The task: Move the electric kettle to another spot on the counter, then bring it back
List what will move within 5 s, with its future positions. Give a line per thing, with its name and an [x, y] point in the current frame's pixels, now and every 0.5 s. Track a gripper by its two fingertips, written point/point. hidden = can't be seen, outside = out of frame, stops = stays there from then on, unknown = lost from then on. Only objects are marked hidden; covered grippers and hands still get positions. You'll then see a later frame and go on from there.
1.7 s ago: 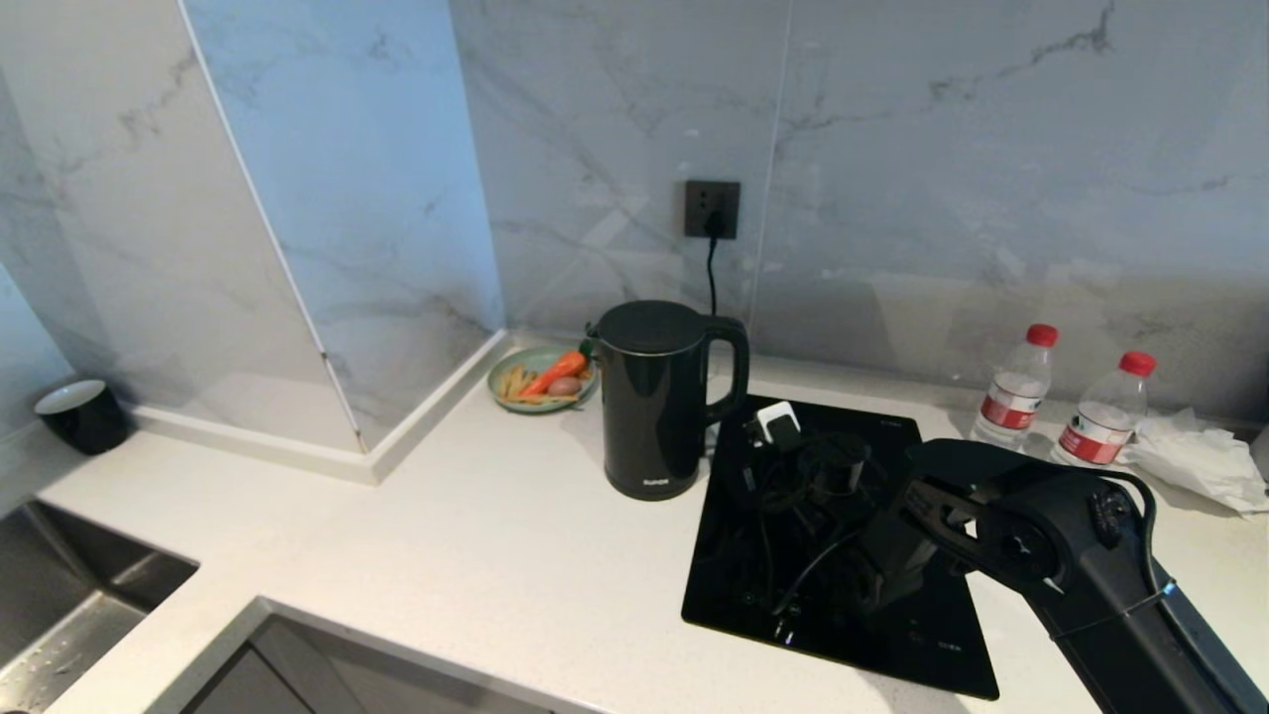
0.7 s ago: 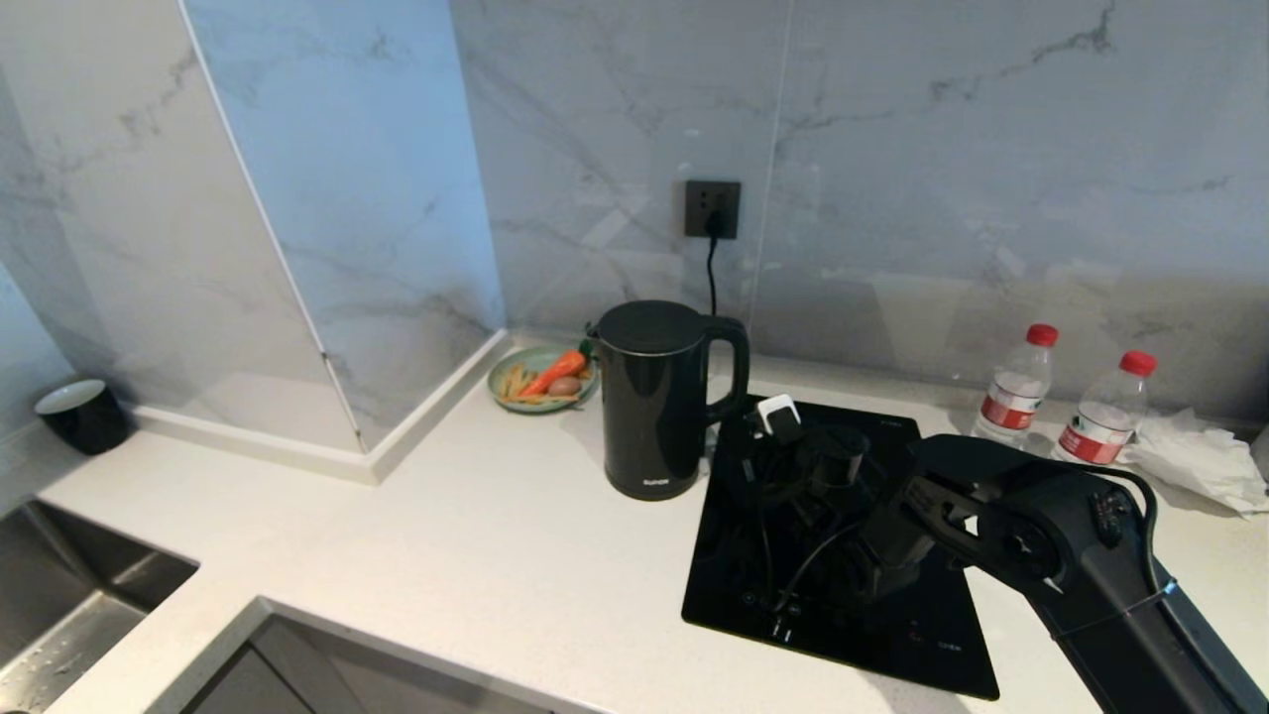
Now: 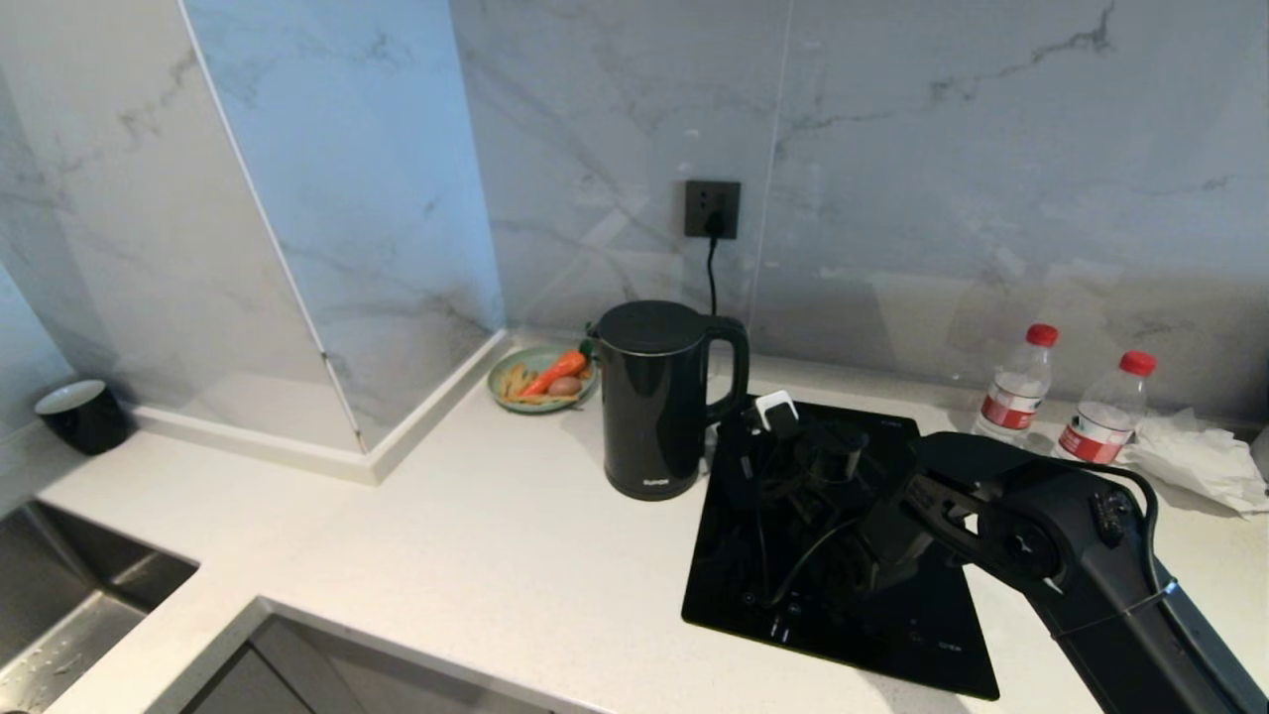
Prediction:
robot's right gripper: [761, 395]/[763, 394] [756, 383]/[758, 382] [747, 391]/[749, 390] [744, 396]/[746, 395] [742, 399]/[745, 398] [746, 394]/[748, 393] [756, 390]/[758, 389] [757, 402]/[759, 401] [757, 423]/[759, 422] [750, 422]/[752, 421] [748, 412]/[750, 411]

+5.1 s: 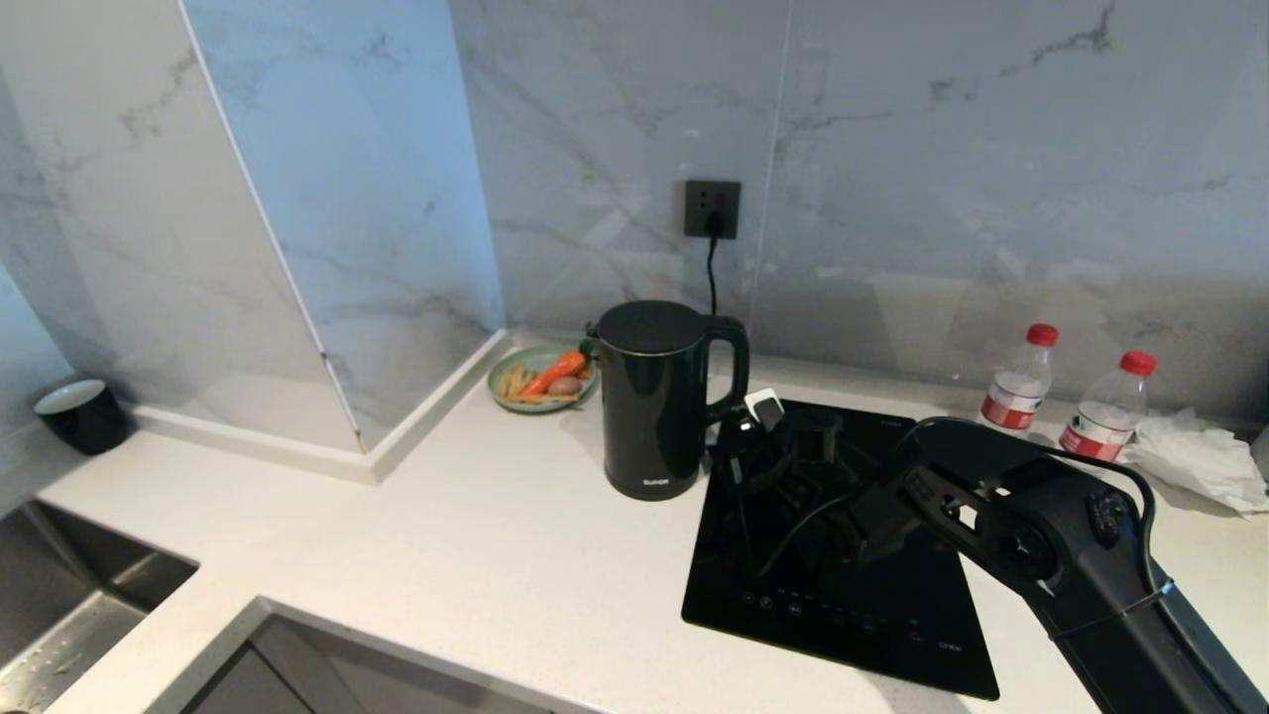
robot's right gripper: [748, 411]/[750, 410] [747, 409]/[749, 408] [753, 406]/[755, 405] [774, 388]/[775, 387] [785, 373]/[787, 372] [820, 366]/[823, 365] [836, 353]/[839, 352] [830, 330]/[833, 329] [813, 336]/[816, 335] [795, 326]/[798, 326] [778, 322]/[781, 322]

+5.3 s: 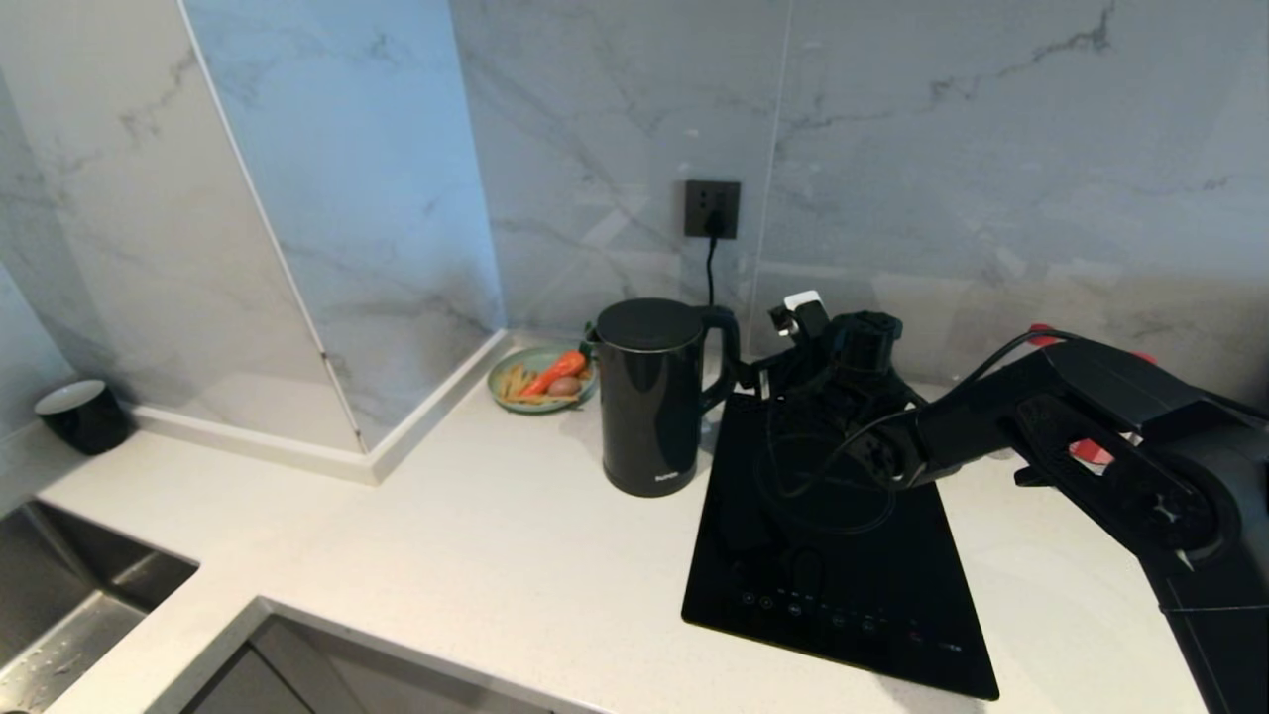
black electric kettle: [658, 393] [656, 393] [656, 393] [656, 393] [656, 393] [659, 391] [662, 388] [666, 385] [666, 378] [666, 371] [669, 361]
robot's right gripper: [771, 324]/[773, 324] [757, 330]/[759, 329] [756, 328]/[758, 327] [740, 318]/[742, 317] [735, 320]/[736, 319] [735, 315]/[737, 314] [742, 303]/[744, 302] [747, 291]/[749, 290] [747, 280]/[749, 280] [742, 269]/[744, 269] [745, 257]/[747, 257]

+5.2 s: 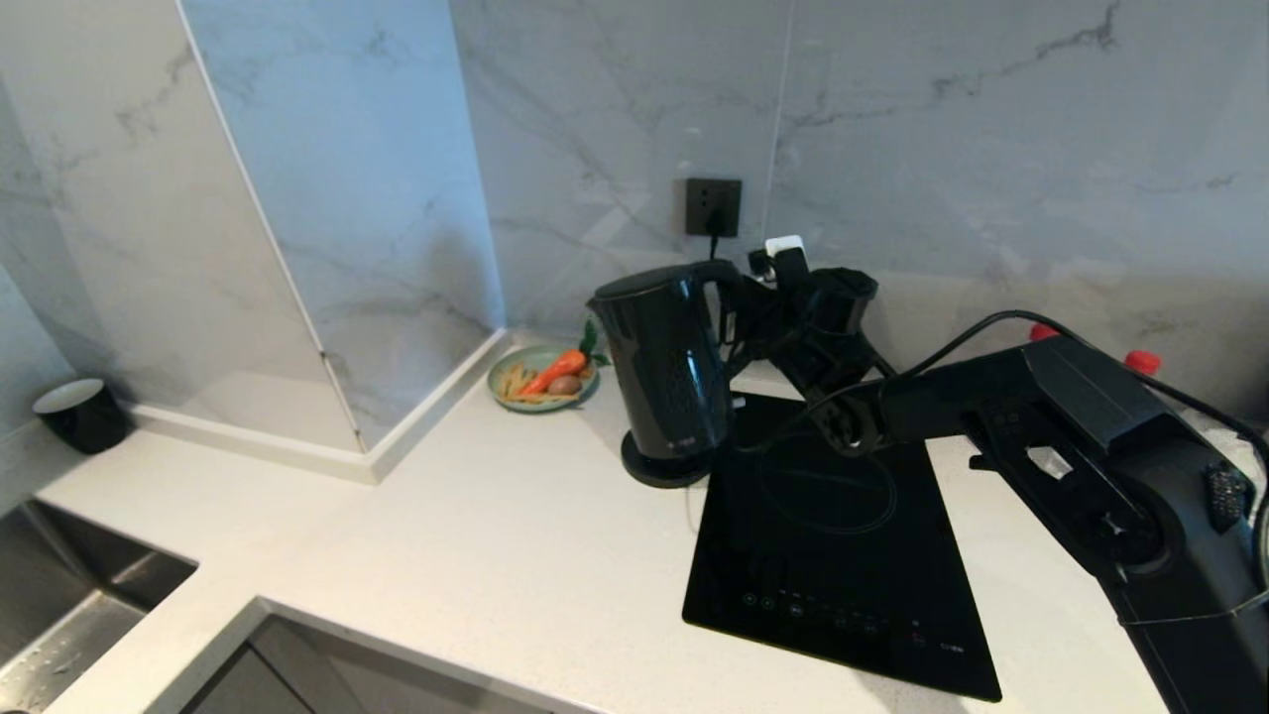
black electric kettle: [670, 357] [677, 340] [702, 329] [753, 326] [823, 335] [912, 354] [986, 386] [1037, 404] [1076, 425] [1112, 448] [1139, 483]
robot's right gripper: [747, 253]/[749, 252] [757, 234]/[760, 233] [793, 218]/[796, 217] [853, 213]/[856, 212] [944, 219]/[947, 218] [1036, 244]/[1040, 243] [1130, 270]/[1133, 270] [1199, 291]/[1203, 291] [1222, 305]/[1226, 305] outside outside

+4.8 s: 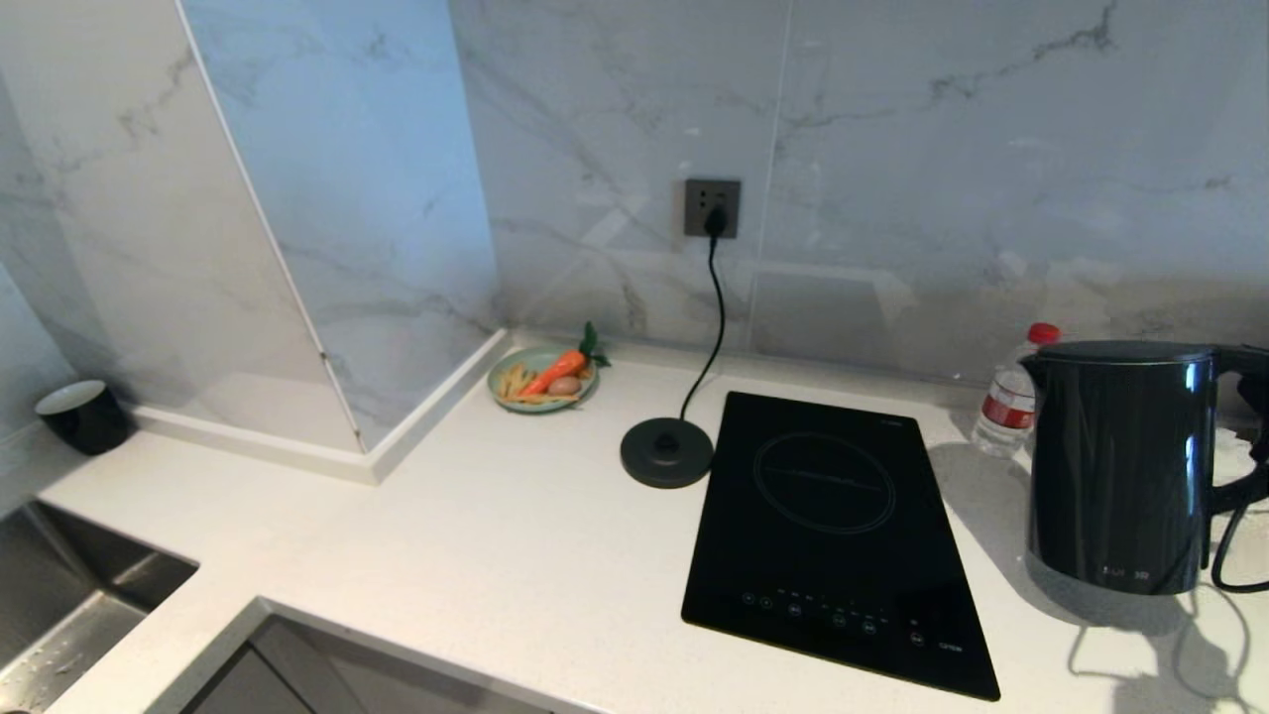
black electric kettle: [1134, 462] [1140, 490] [1137, 507] [1139, 513] [1141, 518] [1144, 522] [1141, 521] [1133, 521] stops

